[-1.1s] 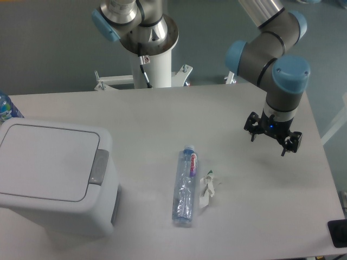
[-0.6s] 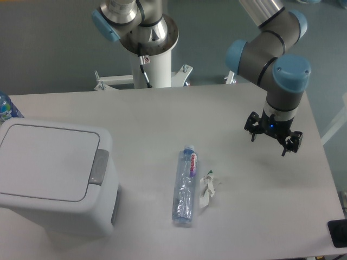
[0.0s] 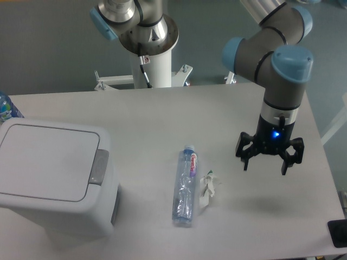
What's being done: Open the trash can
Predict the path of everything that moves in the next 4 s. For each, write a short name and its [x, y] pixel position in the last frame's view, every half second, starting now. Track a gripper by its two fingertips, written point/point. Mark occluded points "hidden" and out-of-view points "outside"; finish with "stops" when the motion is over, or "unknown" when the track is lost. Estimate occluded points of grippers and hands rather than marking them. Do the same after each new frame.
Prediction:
white trash can lid: [47, 162] [47, 162] [46, 162] [45, 161] [5, 142] stops
gripper: [282, 170]/[247, 166] [247, 187]/[208, 187] [172, 180]/[129, 176] [152, 170]/[111, 165] [151, 176]/[111, 170] [160, 175]/[118, 171] [248, 171]/[211, 172] [264, 163]/[230, 163] [259, 165]/[229, 155]

